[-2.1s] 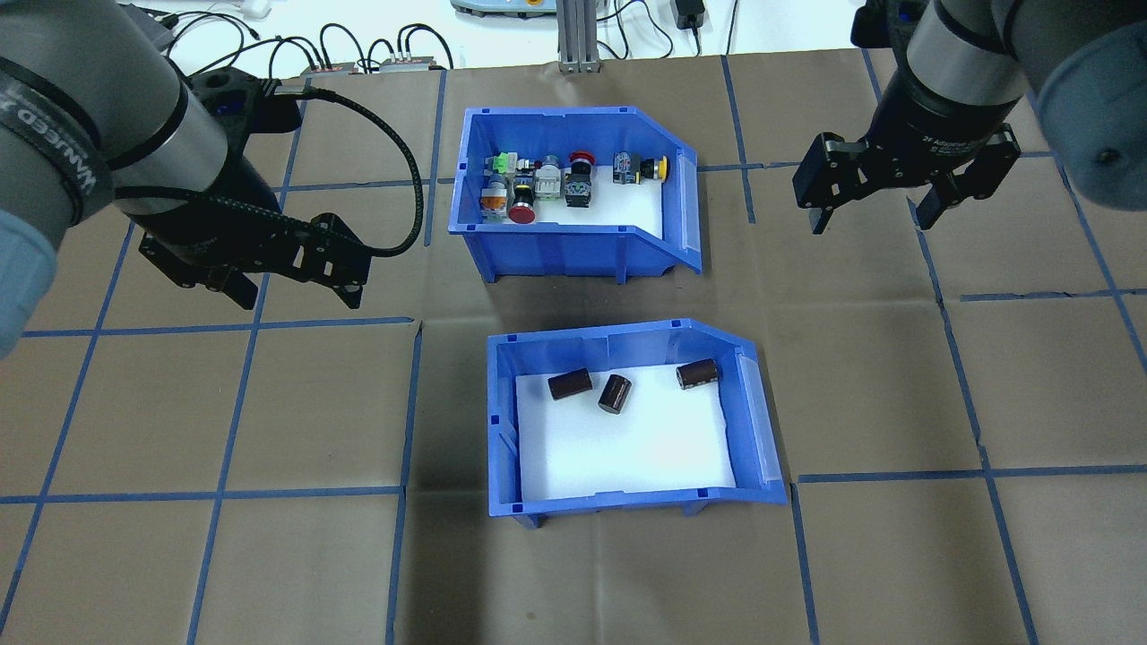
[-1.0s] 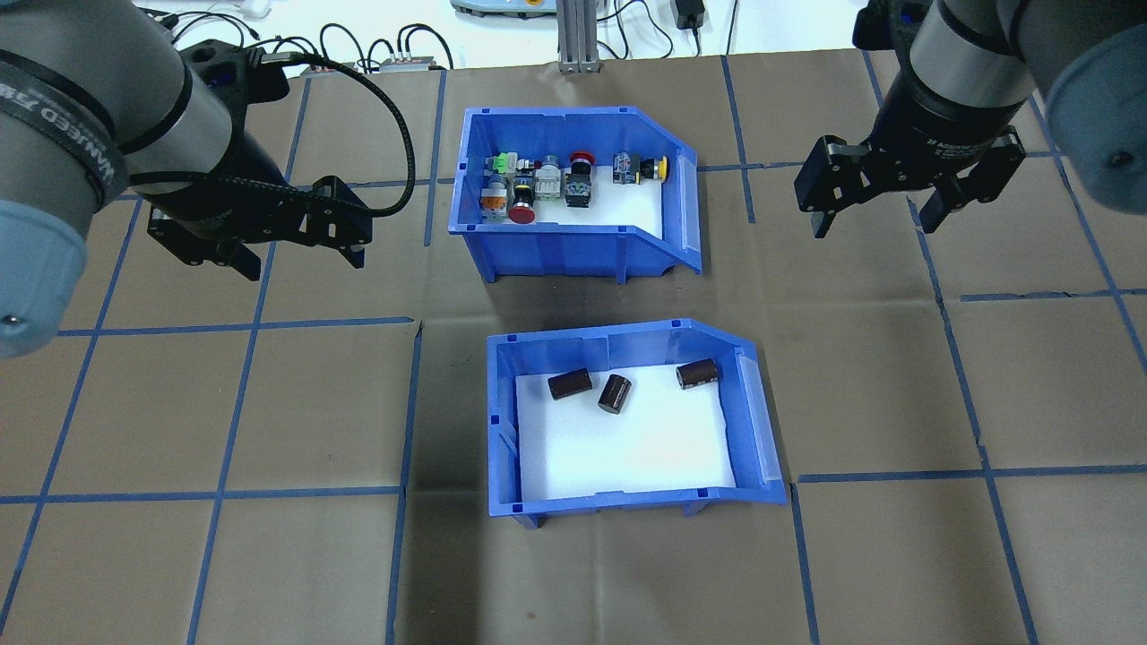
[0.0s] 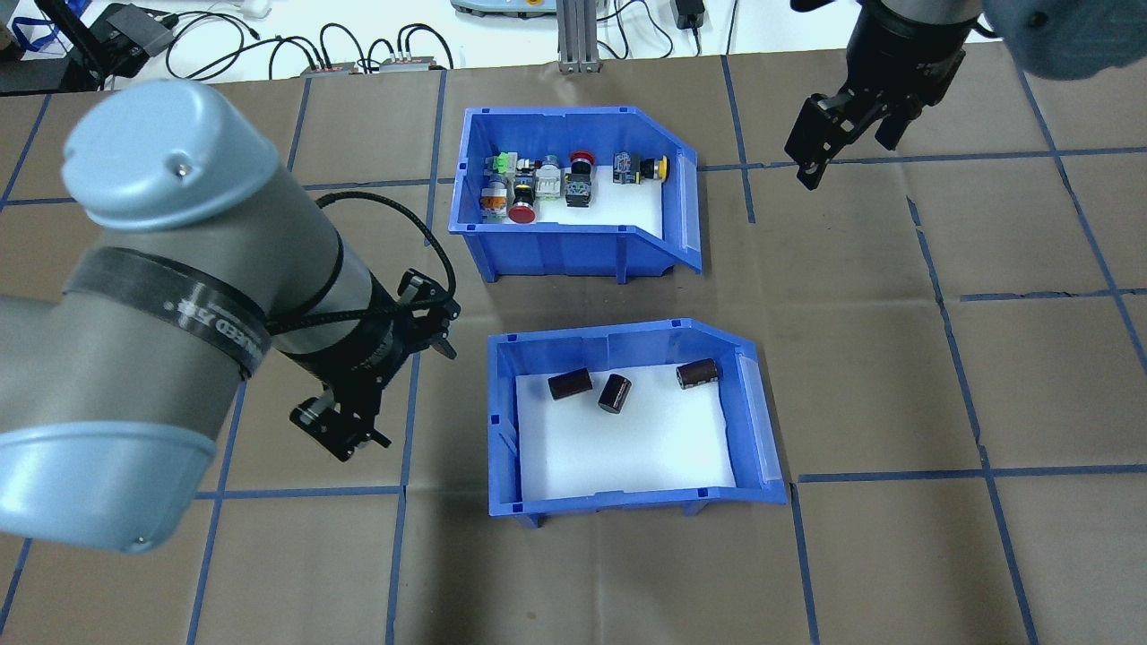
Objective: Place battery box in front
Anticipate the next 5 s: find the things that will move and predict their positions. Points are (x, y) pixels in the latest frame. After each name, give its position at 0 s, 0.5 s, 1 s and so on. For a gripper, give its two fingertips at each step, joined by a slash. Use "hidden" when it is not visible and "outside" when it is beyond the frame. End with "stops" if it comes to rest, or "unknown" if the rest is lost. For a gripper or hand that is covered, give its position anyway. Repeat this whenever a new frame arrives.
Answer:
blue bin with black batteries: (633, 419) (633, 419) (633, 419) (633, 419) (636, 419) (640, 420) (617, 414) (563, 411) (496, 385) (422, 346) (413, 265)
blue bin with colorful push buttons: (575, 193) (575, 193) (575, 193) (575, 193) (575, 193) (575, 193) (575, 191) (588, 158) (666, 125) (779, 97) (880, 117)
robot's left gripper: (382, 435)/(444, 357) (481, 491)/(512, 408) (554, 517)/(570, 435) (586, 540)/(600, 461) (619, 501)/(620, 494) (635, 512)/(635, 512) (613, 506)/(613, 506) (531, 502)/(531, 502) (481, 483)/(481, 483) (394, 429)/(394, 429) (394, 328)/(394, 328)
robot's right gripper: (807, 182)/(880, 146) (752, 144)/(791, 90) (626, 139)/(646, 79) (547, 189)/(560, 131) (542, 239)/(551, 184) (547, 260)/(554, 215) (553, 236)/(553, 232) (558, 210)/(559, 208) (628, 159)/(628, 157) (768, 134)/(767, 132) (889, 168)/(888, 166)

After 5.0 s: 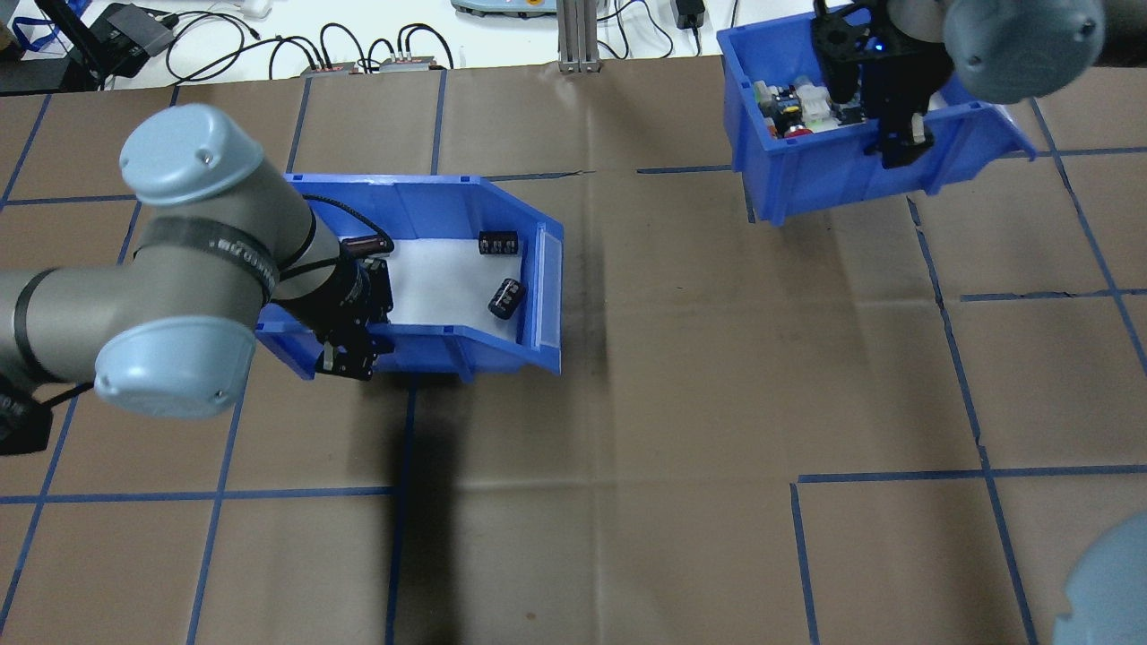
blue bin with black batteries: (410, 276) (471, 174) (544, 138) (589, 145) (596, 161) (596, 161) (589, 168) stops
blue bin with colorful push buttons: (873, 113) (927, 166) (936, 209) (929, 246) (916, 303) (899, 339) (847, 349) (783, 361) (695, 373) (646, 378) (645, 381)
robot's left gripper: (392, 340)/(392, 340) (455, 230)/(455, 230) (543, 184)/(543, 184) (576, 203)/(576, 203) (582, 216)/(582, 216) (584, 219)/(585, 211) (577, 237)/(586, 182) (572, 227)/(583, 173) (500, 214)/(546, 162) (396, 237)/(484, 213) (352, 318)/(444, 320)
robot's right gripper: (880, 163)/(879, 160) (947, 224)/(946, 221) (952, 269)/(951, 266) (948, 306)/(947, 303) (934, 373)/(933, 370) (915, 418)/(914, 415) (849, 431)/(848, 427) (775, 443)/(775, 438) (679, 456)/(679, 451) (626, 461)/(626, 454) (629, 476)/(628, 441)

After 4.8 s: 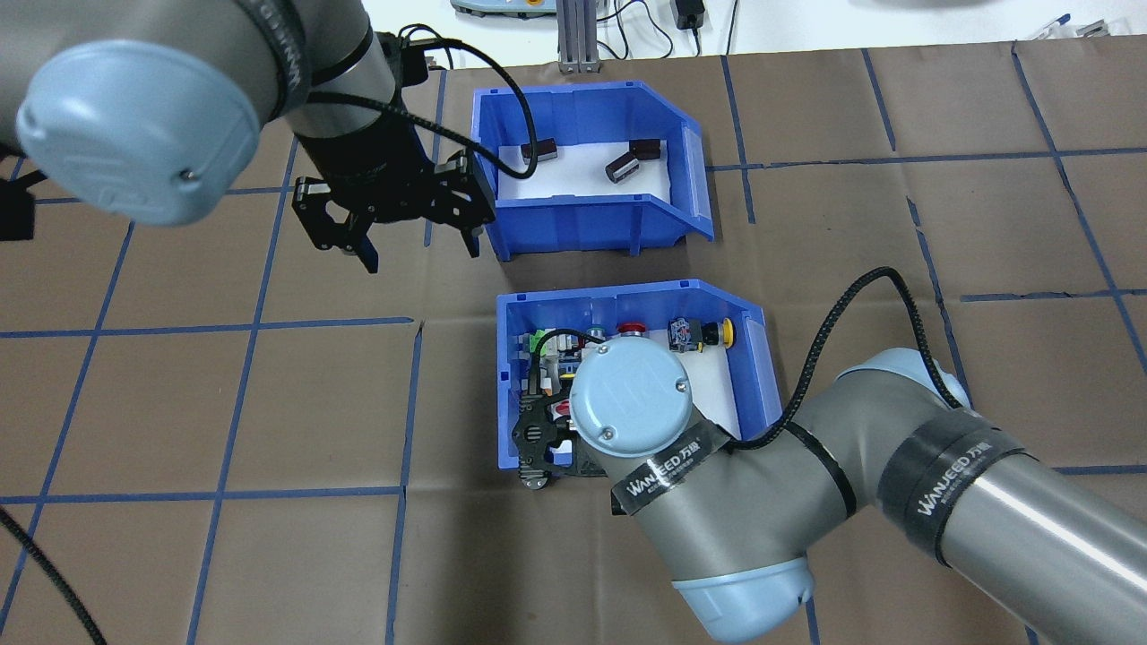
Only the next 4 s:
robot's left gripper: (367, 297)/(459, 292) (318, 317)/(408, 328) (260, 310)/(353, 325) (237, 309)/(335, 321) (242, 309)/(339, 320) (248, 310)/(345, 320) stops
robot's right gripper: (624, 462)/(624, 454) (632, 497)/(629, 419) (651, 491)/(651, 408) (718, 438)/(737, 356) (783, 339)/(839, 277) (807, 257)/(896, 236) (798, 210)/(893, 212) (806, 199)/(902, 201) (807, 189)/(904, 191)

